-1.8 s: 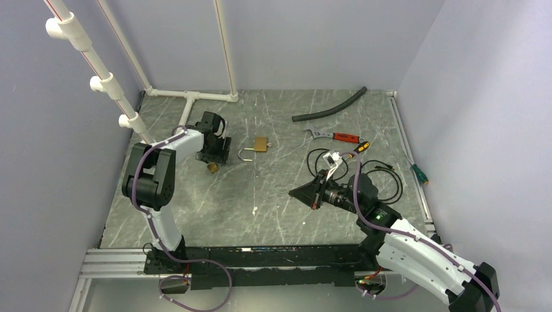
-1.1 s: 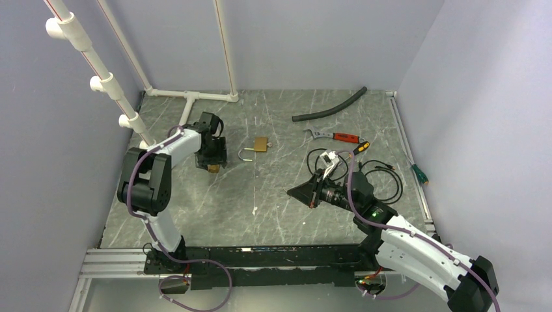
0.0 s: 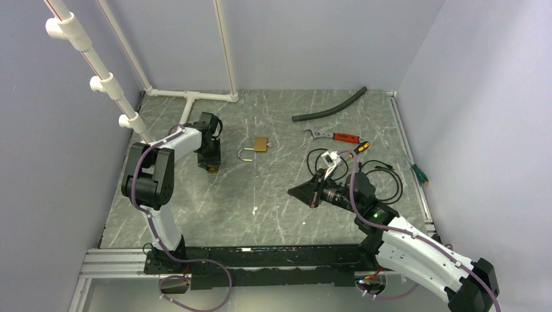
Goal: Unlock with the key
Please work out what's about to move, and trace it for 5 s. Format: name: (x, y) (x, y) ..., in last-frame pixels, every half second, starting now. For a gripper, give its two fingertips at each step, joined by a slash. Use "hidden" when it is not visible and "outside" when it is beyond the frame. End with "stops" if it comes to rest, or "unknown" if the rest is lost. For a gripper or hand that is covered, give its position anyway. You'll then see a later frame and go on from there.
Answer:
small brass padlock: (212, 167) (220, 167) (222, 170) (224, 158) (231, 162) (238, 166) (244, 169) (248, 172) (250, 176) stops
small silver key: (288, 191) (287, 190) (285, 190) (285, 190) (282, 186) (278, 183) (272, 183) (264, 184) (259, 184) stops
robot's left gripper: (210, 169)/(217, 168) (218, 169)/(225, 168) (220, 170)/(227, 166) (222, 158)/(229, 155) (228, 166)/(234, 160) (237, 171)/(241, 163) (248, 174)/(252, 166) (251, 177)/(254, 169) stops
robot's right gripper: (289, 190)/(289, 190) (289, 189)/(289, 189) (286, 188)/(286, 188) (286, 188)/(286, 188) (284, 186)/(284, 186) (280, 184)/(281, 184) (271, 180)/(271, 180) (264, 184)/(264, 184) (260, 183)/(261, 183) stops

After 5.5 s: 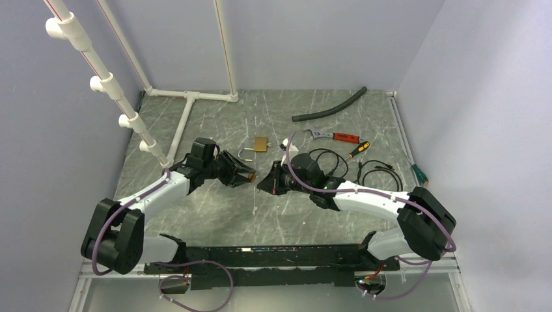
robot's right gripper: (257, 186)/(258, 186) (258, 184)/(258, 184) (258, 184)/(259, 184) (258, 183)/(258, 182) (258, 182)/(259, 182) (259, 181)/(260, 180) (260, 179)/(260, 179) (260, 178)/(260, 178) stops

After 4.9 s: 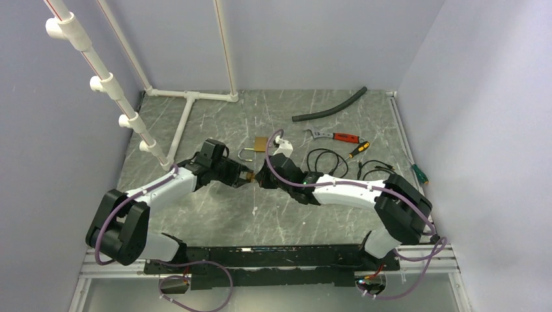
robot's left gripper: (249, 179)/(252, 172) (248, 178)/(251, 170) (246, 175)/(249, 167) (245, 173)/(249, 166) (242, 171)/(247, 164) (245, 166)/(250, 159) (248, 169)/(253, 163) stops

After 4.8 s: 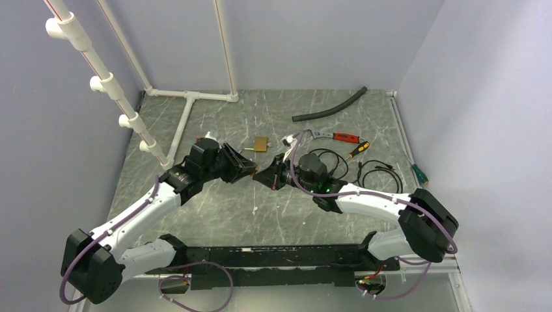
small brass padlock: (251, 170) (250, 168) (249, 163) (249, 155) (248, 149) (247, 147) (248, 148) (251, 151) (253, 154) (252, 157) (253, 161)
small silver key: (254, 174) (254, 172) (254, 167) (254, 159) (253, 154) (251, 153) (251, 155) (253, 159) (256, 163) (255, 167) (256, 170)
robot's left gripper: (250, 170)/(255, 165) (249, 168)/(254, 162) (249, 164)/(254, 159) (249, 154)/(253, 150) (249, 149)/(252, 146) (247, 145)/(251, 143) (246, 149)/(250, 149) (251, 154)/(255, 155) (255, 154)/(257, 156) (251, 159)/(255, 160) (253, 164)/(258, 160)
robot's right gripper: (254, 176)/(255, 175) (255, 171)/(256, 171) (255, 167)/(255, 167) (254, 158)/(254, 158) (254, 153)/(254, 153) (251, 151)/(251, 151) (250, 156)/(250, 156) (254, 162)/(254, 162) (255, 164)/(254, 164) (258, 170)/(260, 165) (264, 175)/(270, 168)

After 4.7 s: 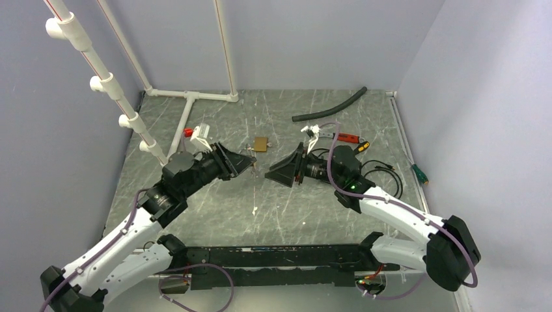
small brass padlock: (251, 159) (254, 163) (255, 164) (255, 164) (255, 163) (259, 166) (258, 178) (256, 183) (254, 184) stops
small silver key: (254, 169) (258, 170) (259, 170) (258, 169) (257, 168) (260, 172) (263, 184) hidden hidden hidden hidden
robot's left gripper: (249, 159)/(254, 158) (254, 165)/(259, 161) (255, 165)/(259, 160) (254, 165)/(259, 160) (252, 165)/(258, 159) (235, 166)/(248, 161) (236, 168)/(249, 177) (241, 173)/(246, 177) (242, 173)/(247, 176) (246, 165)/(251, 168) (237, 167)/(243, 169)
robot's right gripper: (265, 174)/(270, 168) (258, 179)/(266, 171) (253, 168)/(263, 163) (253, 166)/(256, 164) (253, 165)/(256, 164) (260, 167)/(262, 165) (260, 184)/(261, 181) (258, 189)/(258, 186) (255, 191)/(255, 188) stops

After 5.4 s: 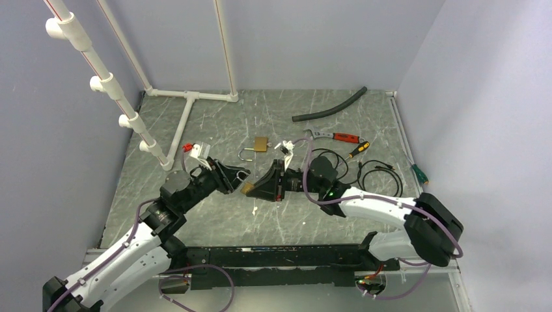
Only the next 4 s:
small brass padlock: (246, 185) (246, 185) (255, 178) (268, 174) (266, 177) stops
robot's left gripper: (244, 168)/(249, 170) (239, 167)/(245, 169) (208, 163)/(228, 165) (178, 155)/(207, 155) (173, 163)/(203, 164) (173, 163)/(203, 164) (173, 162)/(203, 163) (180, 163)/(209, 163) (180, 162)/(208, 162)
robot's right gripper: (246, 193)/(247, 190) (246, 194)/(246, 192) (253, 186)/(255, 184) (267, 180)/(269, 179) (265, 184)/(267, 185) (258, 179)/(263, 182) (257, 176)/(268, 182) (270, 167)/(289, 167) (292, 167)/(311, 162)

